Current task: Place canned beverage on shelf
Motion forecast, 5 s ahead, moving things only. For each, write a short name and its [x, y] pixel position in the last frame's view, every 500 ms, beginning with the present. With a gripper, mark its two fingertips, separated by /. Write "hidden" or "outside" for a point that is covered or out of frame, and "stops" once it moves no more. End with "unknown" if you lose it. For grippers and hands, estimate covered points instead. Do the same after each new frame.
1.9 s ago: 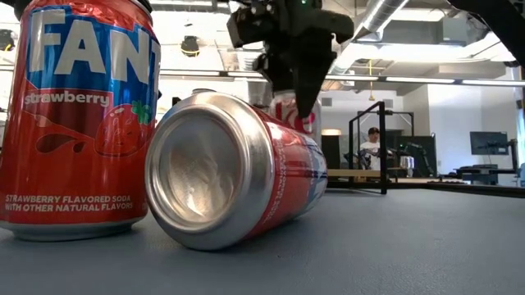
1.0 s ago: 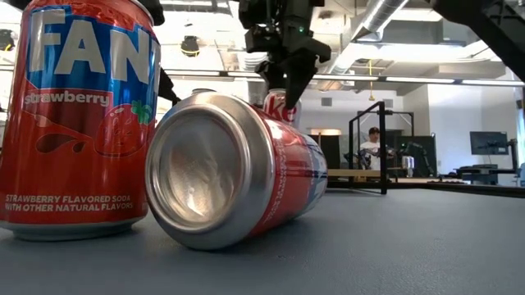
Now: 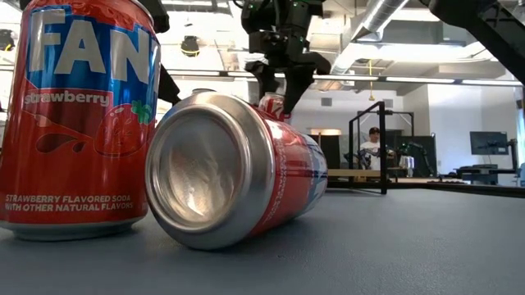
silver Diet Coke can: [272, 123] [272, 124] [271, 128] [269, 131] stops
robot's right gripper: [282, 111]/[263, 109] [286, 113]/[263, 109] [287, 118]/[263, 114] [284, 125]/[260, 119] [281, 123]/[256, 116] [281, 121]/[257, 113] [277, 118]/[254, 109] [271, 83]/[260, 79] [273, 113]/[271, 112] [265, 121]/[265, 121] [269, 123]/[269, 123]

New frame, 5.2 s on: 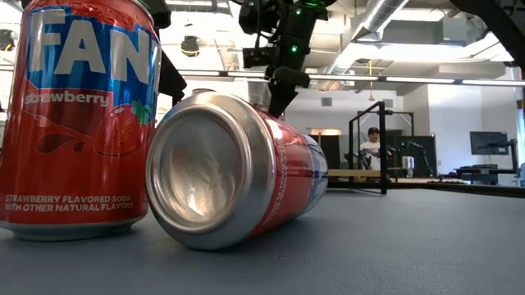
robot's right gripper: [269, 123]/[269, 123] [272, 123]/[272, 123] [290, 92]/[290, 92] [292, 122]/[292, 122] [292, 120]/[292, 120] [284, 130]/[284, 130] [279, 142]/[279, 142] [275, 140]/[275, 140] [272, 139]/[272, 139] [291, 128]/[291, 128] [335, 76]/[335, 76]

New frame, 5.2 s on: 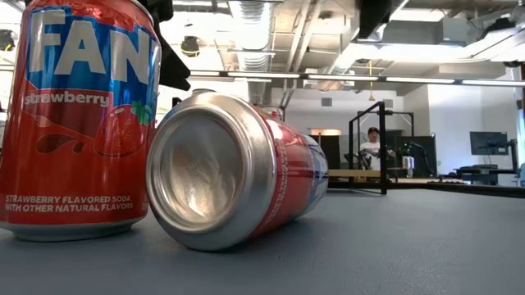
red strawberry Fanta can: hidden hidden hidden hidden hidden hidden [469, 156] [393, 148] [372, 150] [348, 167] [336, 175]
robot's left gripper: [193, 87]/[193, 75] [198, 79]/[195, 65] [197, 76]/[194, 60] [197, 76]/[194, 59] [198, 76]/[197, 61] [198, 77]/[197, 61] [198, 77]/[196, 62] [198, 77]/[196, 63] [198, 77]/[195, 64] [198, 76]/[193, 62] [195, 80]/[192, 65]
robot's right gripper: [362, 42]/[362, 42] [502, 36]/[482, 49] outside outside outside outside [513, 159]/[456, 151] [400, 141]/[365, 130] [387, 139]/[351, 127] [387, 142]/[339, 121] [391, 128]/[374, 103]

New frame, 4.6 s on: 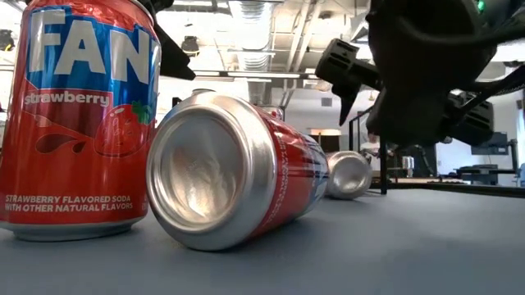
red strawberry Fanta can: [338, 175] [336, 175] [335, 175] [335, 175] [335, 175] [334, 173] [334, 171] [334, 168] [345, 139] [352, 152] [343, 152]
robot's left gripper: [197, 77]/[193, 63] [195, 80]/[193, 64] [194, 80]/[190, 62] [192, 80]/[186, 62] [194, 76]/[186, 56] [193, 74]/[185, 53] [191, 79]/[183, 60] [186, 89]/[181, 73] [190, 88]/[188, 75] [196, 82]/[199, 72] [198, 79]/[199, 65]
robot's right gripper: [388, 142]/[341, 121] [371, 106]/[372, 91] [312, 98]/[344, 101] [316, 140]/[346, 136] [314, 116]/[346, 135] [305, 143]/[340, 158] [308, 180]/[342, 186] [305, 169]/[328, 170] [319, 135]/[344, 140] [332, 152]/[359, 154] [319, 151]/[350, 154]

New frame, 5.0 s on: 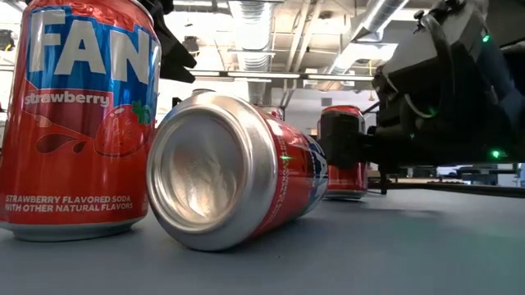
red strawberry Fanta can: [343, 152] [332, 152] [320, 152] stops
robot's left gripper: [198, 79]/[199, 65] [198, 79]/[198, 66] [197, 79]/[197, 66] [197, 79]/[196, 66] [197, 78]/[194, 64] [196, 78]/[193, 63] [192, 84]/[188, 69] [193, 85]/[193, 72] [194, 85]/[195, 73] [190, 89]/[192, 77] [189, 92]/[190, 81]
robot's right gripper: [319, 151]/[350, 154] [298, 169]/[331, 171] [287, 125]/[316, 123] [285, 143]/[311, 141] [283, 104]/[307, 110] [305, 49]/[314, 65] [306, 64]/[306, 74] [308, 74]/[304, 79] [315, 79]/[310, 96] [313, 83]/[315, 101] [302, 85]/[308, 102]

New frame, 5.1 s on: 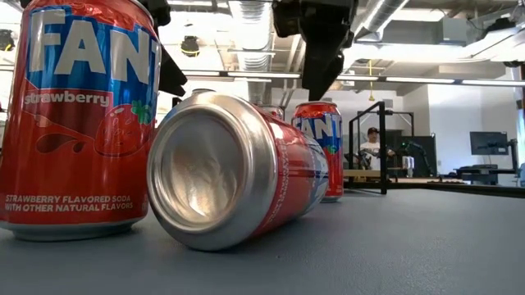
red strawberry Fanta can: [317, 152] [317, 152] [317, 152] [317, 152] [325, 116] [328, 106] [312, 126] [308, 131] [306, 136] [303, 139] [301, 140]
robot's left gripper: [188, 92]/[190, 82] [187, 94]/[189, 84] [186, 95]/[188, 86] [186, 95]/[189, 86] [185, 96]/[188, 87] [185, 96]/[189, 88] [181, 105]/[187, 99] [181, 110]/[188, 106] [182, 110]/[189, 106] [182, 110]/[189, 105] [185, 107]/[192, 102]
robot's right gripper: [305, 87]/[310, 104] [310, 102]/[313, 118] [314, 130]/[313, 141] [318, 134]/[315, 140] [327, 98]/[322, 108] [328, 95]/[326, 100] [313, 118]/[310, 120] [308, 126]/[305, 128] [306, 129]/[304, 132] [302, 135]/[299, 137] [304, 137]/[301, 137]

